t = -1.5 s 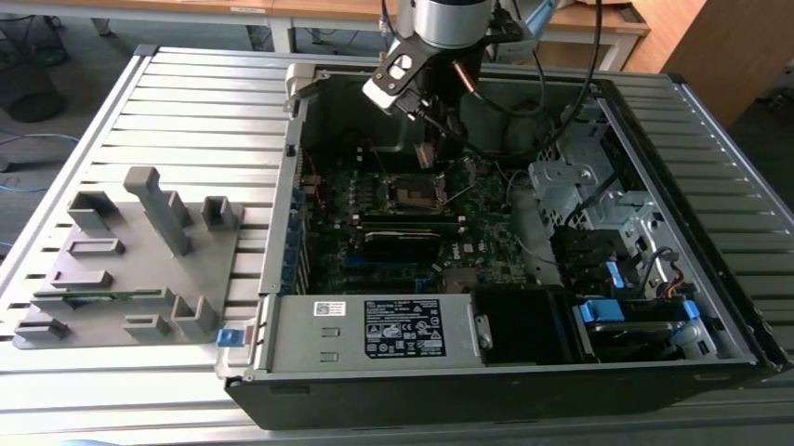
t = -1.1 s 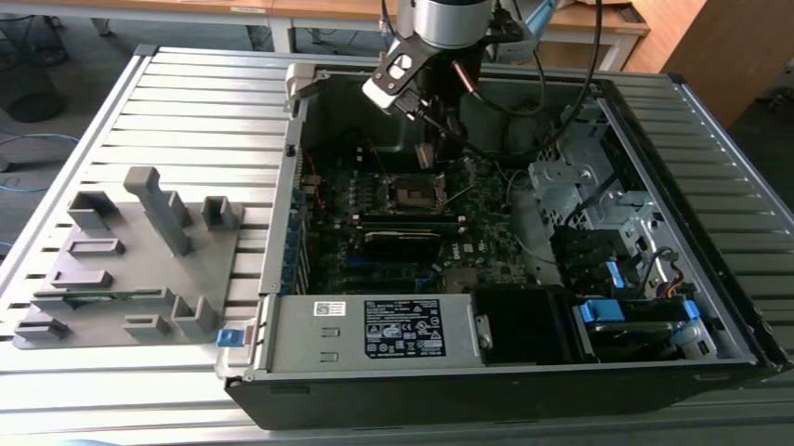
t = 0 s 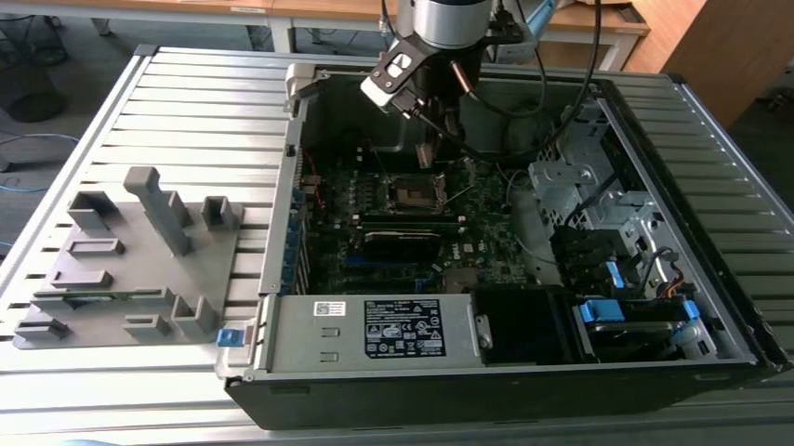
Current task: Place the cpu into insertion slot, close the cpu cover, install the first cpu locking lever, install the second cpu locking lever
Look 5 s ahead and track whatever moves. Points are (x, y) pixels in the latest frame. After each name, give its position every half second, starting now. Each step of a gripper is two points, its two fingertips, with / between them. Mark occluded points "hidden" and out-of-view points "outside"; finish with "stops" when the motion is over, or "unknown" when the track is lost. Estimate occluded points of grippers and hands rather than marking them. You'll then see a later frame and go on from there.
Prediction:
square silver cpu: (432, 152) (430, 153) (428, 153) (426, 153) (424, 154) (423, 158) (421, 163) (419, 168) (417, 173) stops
gripper: (441, 170)/(436, 147) (441, 170)/(435, 147) (436, 171)/(431, 147) (435, 171)/(430, 148) (432, 171)/(427, 148) (430, 175)/(425, 152) (428, 179)/(423, 156) (427, 183)/(422, 161) (425, 187)/(421, 165) stops

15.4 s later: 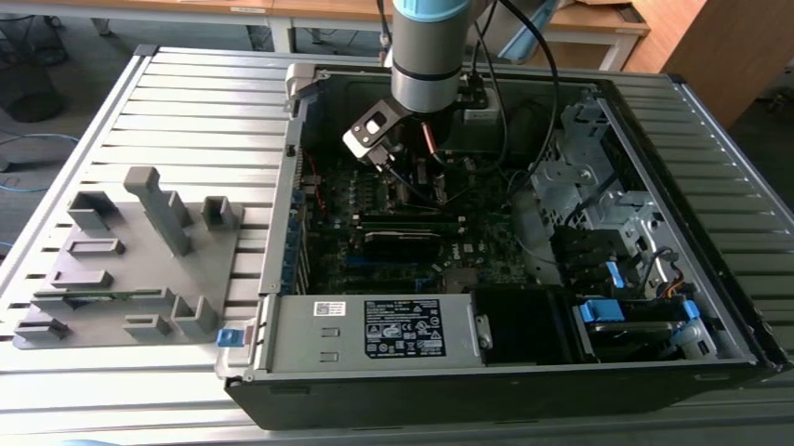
gripper: (418, 207)/(415, 184) (418, 207)/(415, 184) (418, 208)/(415, 182) (419, 206)/(416, 180) (419, 202)/(416, 176) (419, 202)/(416, 175) (419, 201)/(416, 176) (419, 197)/(417, 181) (418, 191)/(417, 187) stops

